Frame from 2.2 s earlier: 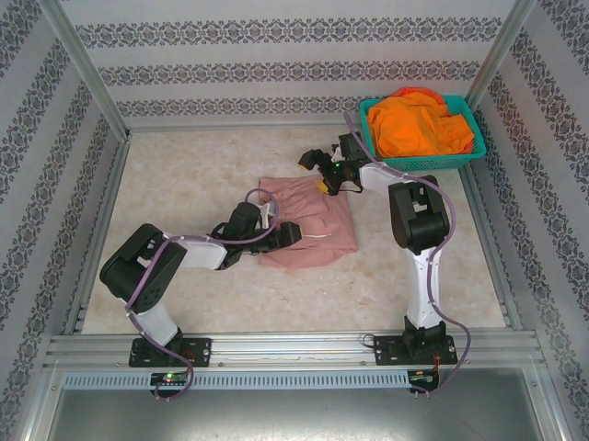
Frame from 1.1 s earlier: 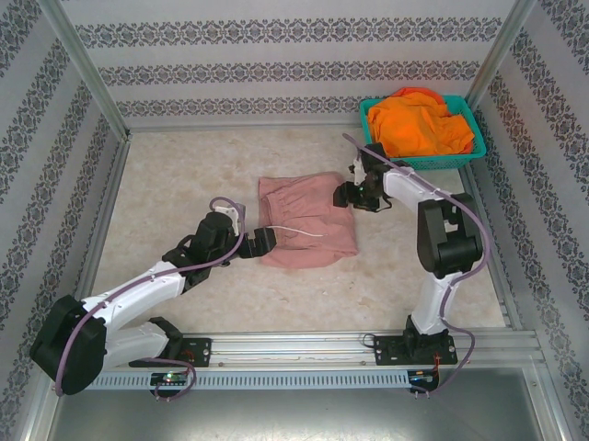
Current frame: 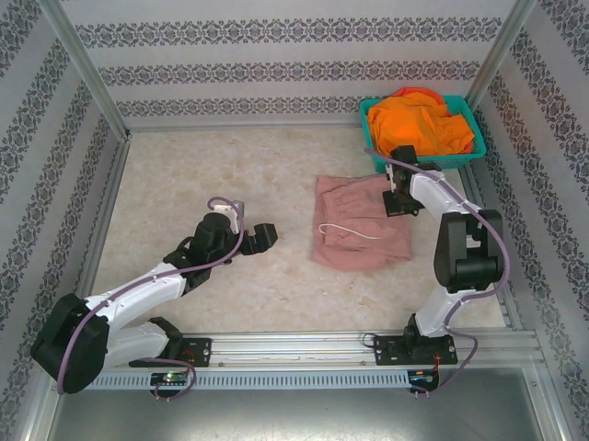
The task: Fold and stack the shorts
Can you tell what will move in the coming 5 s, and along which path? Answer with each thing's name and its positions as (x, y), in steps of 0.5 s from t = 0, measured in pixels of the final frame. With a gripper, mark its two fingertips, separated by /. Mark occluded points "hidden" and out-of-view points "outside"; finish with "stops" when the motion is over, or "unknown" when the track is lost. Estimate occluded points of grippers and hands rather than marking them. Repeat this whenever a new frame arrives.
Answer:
pink shorts: (361, 223) (415, 227) (439, 227) stops
bright orange shorts: (416, 127) (416, 127) (416, 127) (416, 127) (416, 127) (416, 126) (414, 124) (414, 126) (414, 124) (405, 112) (351, 83)
robot's left gripper: (249, 232)/(274, 229) (248, 229)/(272, 226) (246, 231)/(270, 227) (244, 231)/(268, 227) (242, 234)/(266, 229) (241, 233)/(265, 228) stops
robot's right gripper: (401, 211)/(401, 210) (461, 210)/(462, 209) (449, 186)/(483, 181) (412, 110)/(438, 116) (408, 127)/(415, 128) (409, 120)/(410, 120) (418, 56)/(418, 57) (396, 82)/(423, 86) (399, 131)/(399, 131) (427, 58)/(427, 59) (370, 15)/(371, 15)

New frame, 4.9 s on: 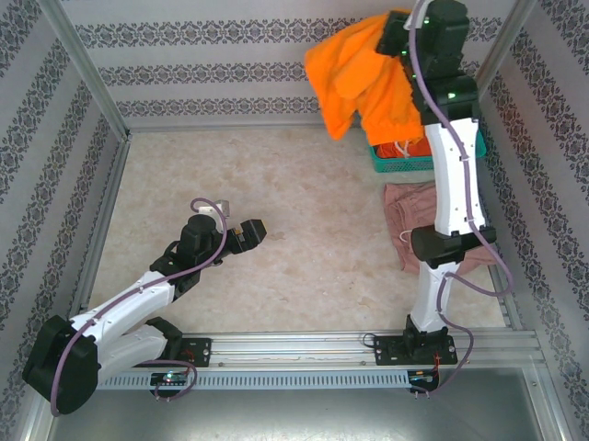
bright orange shorts: (372, 78) (267, 103) (267, 140) (266, 178) (265, 199) (266, 195) (284, 186) (321, 178) (308, 220) stops
robot's left gripper: (240, 231)/(263, 225) (230, 223)/(253, 217) (208, 218)/(229, 203) (276, 209)/(302, 207) (326, 205)/(354, 211) (324, 206)/(334, 209) (358, 160)/(358, 160) (232, 99)/(242, 96) (202, 171)/(223, 160) (209, 200)/(229, 187) (211, 196)/(232, 182)
robot's right gripper: (395, 16)/(396, 16) (322, 38)/(329, 40) (303, 139)/(334, 140) (351, 174)/(384, 179) (406, 195)/(436, 212) (403, 205)/(432, 223) (410, 201)/(441, 217) (402, 187)/(432, 200) (343, 215)/(371, 213) (326, 259)/(348, 240) (338, 267)/(347, 252)

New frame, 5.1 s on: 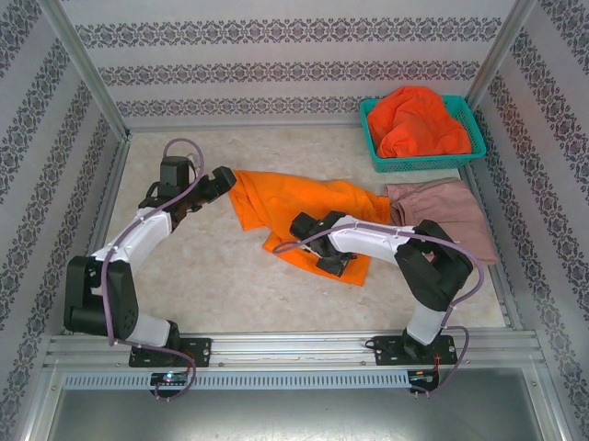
bright orange shorts: (309, 220) (308, 218) (308, 217) (297, 213) (265, 174) (229, 149) (220, 166) (243, 200) (255, 213) (255, 213) (257, 207)
robot's left gripper: (210, 192)/(232, 178) (214, 180)/(233, 168) (219, 188)/(231, 181) (221, 172)/(221, 172) (167, 78)/(167, 78) (77, 11)/(77, 11) (84, 7)/(84, 7) (163, 100)/(185, 92) (159, 133)/(188, 117) (210, 245)/(236, 232) (207, 258)/(232, 242)
robot's right gripper: (339, 267)/(346, 254) (343, 246)/(343, 246) (344, 241)/(344, 241) (347, 234)/(348, 233) (363, 170)/(363, 170) (331, 159)/(331, 159) (328, 159)/(329, 159) (322, 143)/(342, 149) (313, 164)/(339, 170) (290, 192)/(315, 196) (303, 150)/(324, 159)

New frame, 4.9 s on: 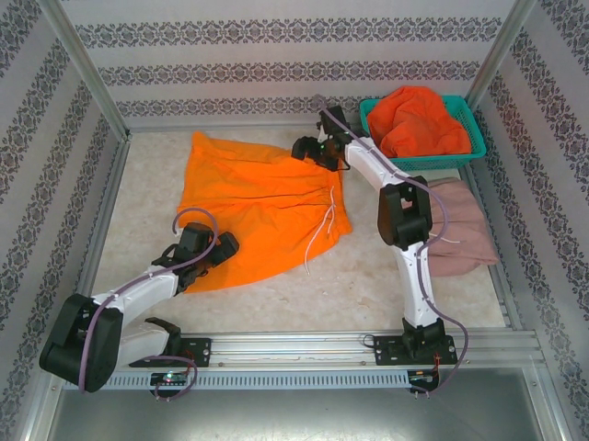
bright orange shorts: (257, 209) (258, 205) (258, 205) (258, 205) (258, 203) (258, 201) (258, 198) (257, 198) (248, 201) (239, 204) (226, 223)
robot's left gripper: (207, 259)/(232, 243) (204, 258)/(228, 241) (182, 254)/(207, 233) (179, 290)/(197, 270) (184, 295)/(197, 279) (186, 266)/(186, 266) (182, 244)/(182, 244) (179, 248)/(179, 248) (167, 234)/(167, 234) (126, 193)/(126, 193) (138, 174)/(138, 174)
robot's right gripper: (298, 155)/(320, 163) (312, 148)/(331, 159) (299, 131)/(324, 138) (313, 166)/(340, 165) (322, 185)/(350, 179) (327, 222)/(348, 198) (343, 246)/(348, 221) (340, 239)/(341, 221) (337, 226)/(337, 225) (331, 238)/(332, 237) (326, 219)/(326, 219)

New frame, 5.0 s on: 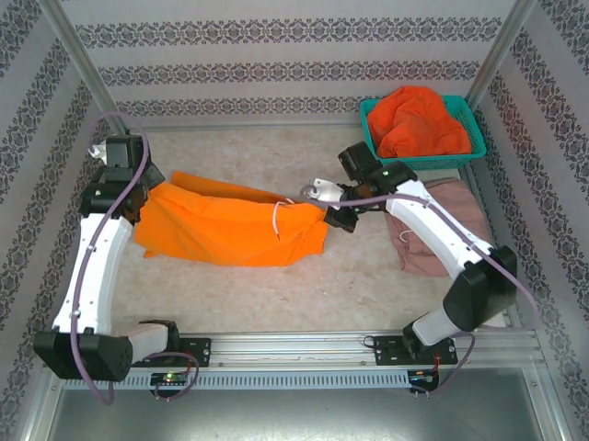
bright orange shorts: (226, 223) (228, 220) (230, 221) (233, 221) (241, 219) (241, 219) (240, 219) (239, 220) (238, 219) (236, 219) (259, 219)
robot's left gripper: (138, 174)/(138, 174) (150, 163)/(150, 163) (141, 160)/(166, 138) (174, 229)/(194, 206) (167, 231)/(187, 208) (262, 195)/(275, 191) (305, 230)/(311, 229) (299, 234)/(304, 232) (298, 232)/(303, 231) (297, 232)/(302, 230) (284, 218)/(299, 213)
robot's right gripper: (326, 220)/(327, 219) (326, 211)/(327, 211) (322, 200)/(344, 192) (283, 217)/(305, 219) (300, 209)/(323, 216) (337, 204)/(365, 206) (343, 217)/(364, 226) (323, 229)/(340, 240) (319, 226)/(332, 236) (314, 226)/(323, 232) (327, 229)/(327, 229)

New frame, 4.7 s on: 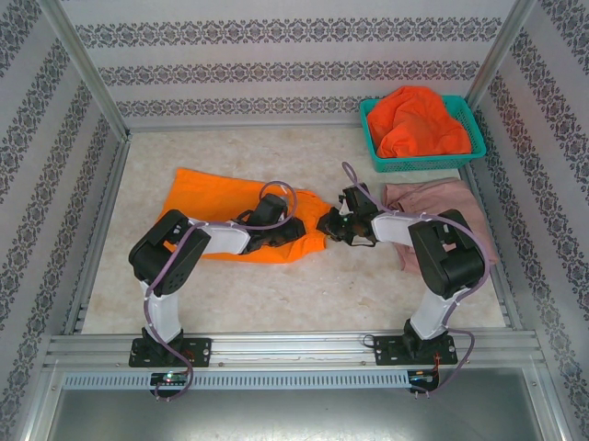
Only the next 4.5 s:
bright orange shorts: (236, 219) (274, 219) (312, 220) (326, 220) (320, 221) (310, 227) (310, 227) (309, 227) (305, 230) (304, 231)
robot's left gripper: (297, 231)/(302, 229) (264, 197)/(286, 190) (236, 214)/(263, 204) (229, 224)/(256, 214) (227, 233)/(253, 222) (223, 232)/(248, 220) (254, 211)/(275, 198) (286, 225)/(307, 214) (273, 242)/(293, 232) (274, 202)/(298, 195)
robot's right gripper: (317, 228)/(320, 231) (345, 222)/(346, 222) (389, 204)/(390, 204) (395, 182)/(396, 182) (348, 180)/(349, 180) (266, 199)/(289, 203) (310, 169)/(331, 184) (303, 169)/(322, 185) (298, 165)/(316, 184) (320, 143)/(348, 150)

